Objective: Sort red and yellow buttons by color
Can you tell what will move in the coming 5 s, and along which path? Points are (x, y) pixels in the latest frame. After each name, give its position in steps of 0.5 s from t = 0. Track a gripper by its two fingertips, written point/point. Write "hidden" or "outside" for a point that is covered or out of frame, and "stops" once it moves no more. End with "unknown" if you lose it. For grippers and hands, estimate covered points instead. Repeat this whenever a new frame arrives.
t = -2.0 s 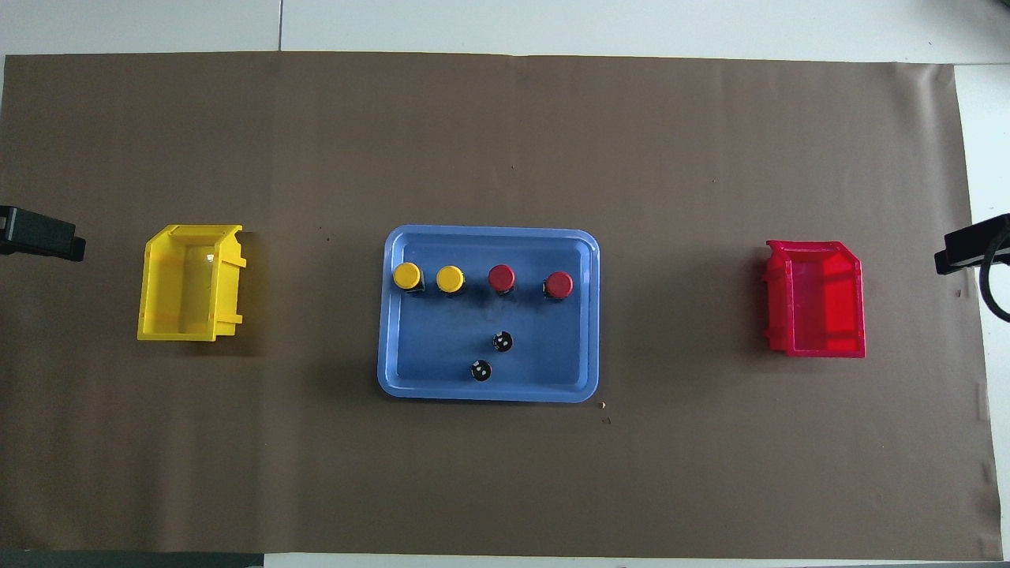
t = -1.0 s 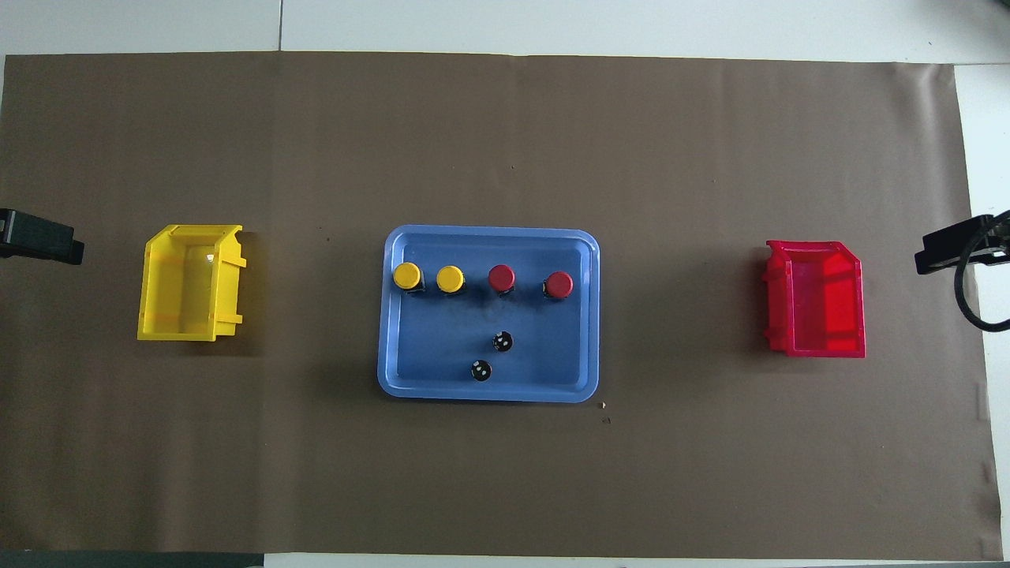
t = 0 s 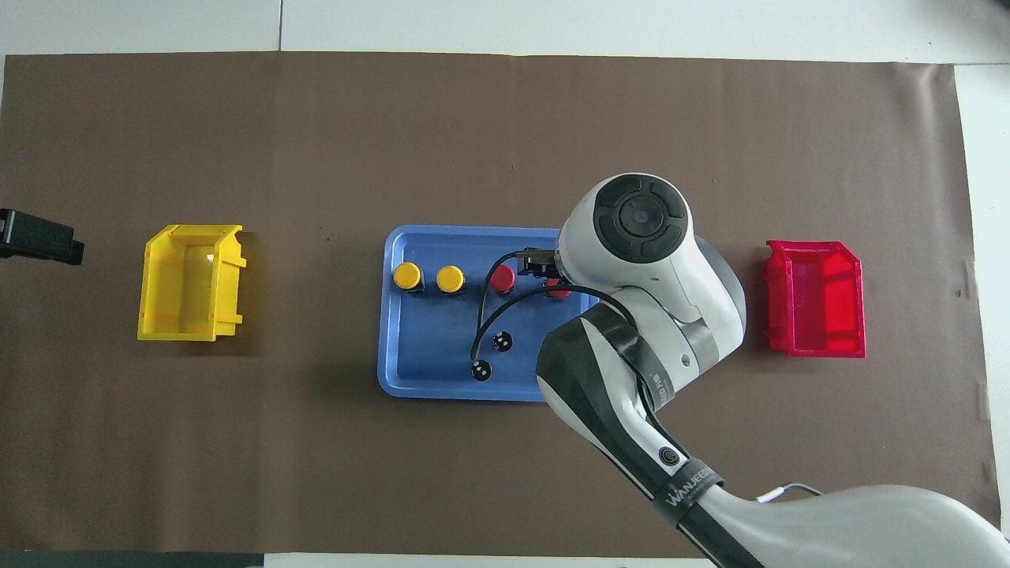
red button: (557, 286) (557, 286) (557, 286) hidden hidden hidden (847, 279) (826, 310) (820, 322) (819, 325) hidden
robot's left gripper: (70, 252)/outside (70, 252)/outside (70, 252)/outside (70, 252)/outside (70, 252)/outside (71, 253)/outside (222, 261)/(139, 258) (412, 276)/(353, 277) (422, 270)/(378, 271) (425, 271)/(382, 273) (420, 273)/(394, 276)
robot's right gripper: (603, 272)/(542, 269) (593, 278)/(539, 275) (590, 278)/(542, 277) (584, 279)/(541, 279) (572, 281)/(547, 281) (739, 235)/(709, 239) (870, 258)/(842, 265) (841, 293)/(815, 300) (835, 313)/(809, 319) (882, 287)/(821, 301) (813, 239)/(744, 248)

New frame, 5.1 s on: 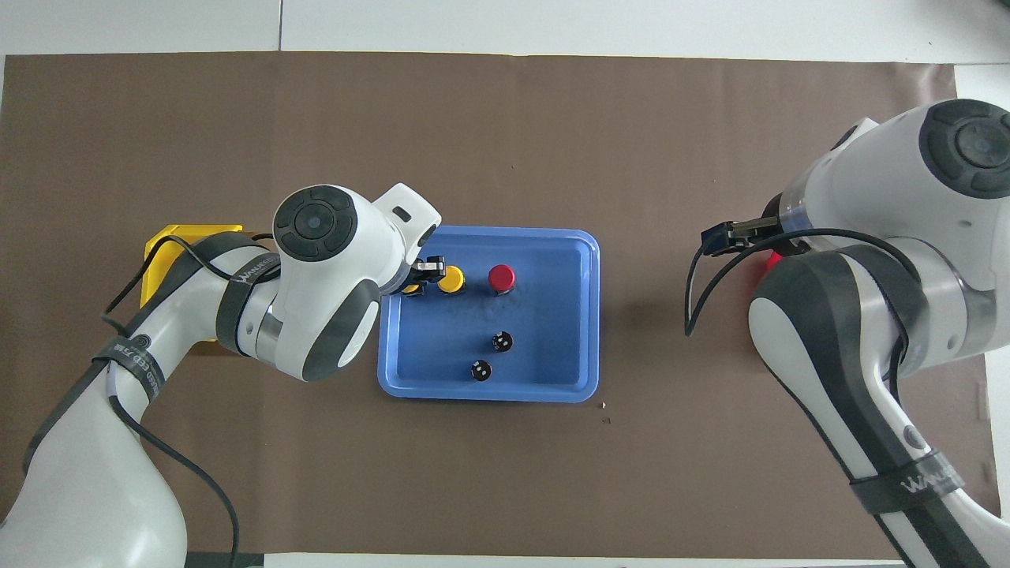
red button: (502, 279) (502, 279) hidden hidden hidden hidden (742, 224) (828, 250) (822, 270) (813, 280) (813, 281)
yellow button: (407, 278) (331, 273) (213, 270) (174, 288) (185, 305) hidden hidden (186, 305) stops
robot's left gripper: (419, 276)/(394, 278) (339, 261)/(310, 262) (154, 243)/(127, 240) (180, 295)/(155, 293) (196, 301)/(166, 299) (161, 277)/(112, 273) (317, 245)/(248, 252) (479, 286)/(421, 297) (474, 285)/(429, 295) (469, 272)/(430, 281) (457, 269)/(432, 275)
robot's right gripper: (784, 240)/(715, 246) (660, 240)/(591, 238) (537, 265)/(476, 260) (530, 271)/(475, 267) (525, 271)/(482, 268) (526, 264)/(502, 262) (743, 205)/(713, 207) (852, 232)/(824, 238) (844, 254)/(818, 262) (826, 268)/(802, 275) (841, 269)/(799, 282)

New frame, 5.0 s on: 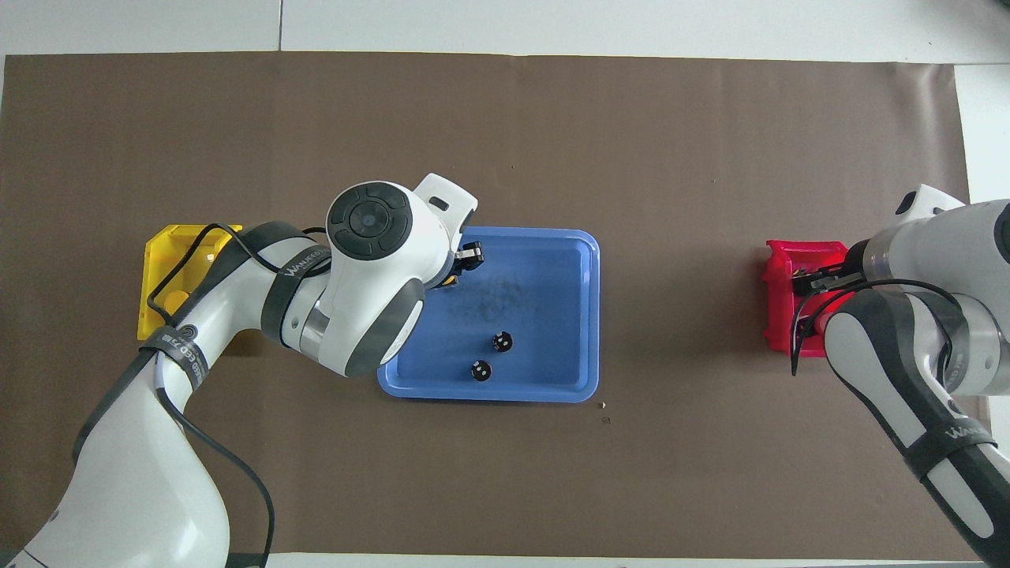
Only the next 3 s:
yellow button: (448, 276) (269, 239) (150, 229) (176, 247) (189, 259) stops
robot's left gripper: (457, 269)/(432, 275) (261, 217)/(231, 219) (152, 224)/(124, 223) (174, 242)/(148, 242) (198, 257)/(173, 255) (200, 248)/(156, 245) (150, 219)/(81, 214)
robot's right gripper: (841, 269)/(799, 282) (930, 246)/(860, 264) outside/(952, 261) outside/(957, 253) outside/(974, 254) outside/(968, 259) outside/(972, 260)

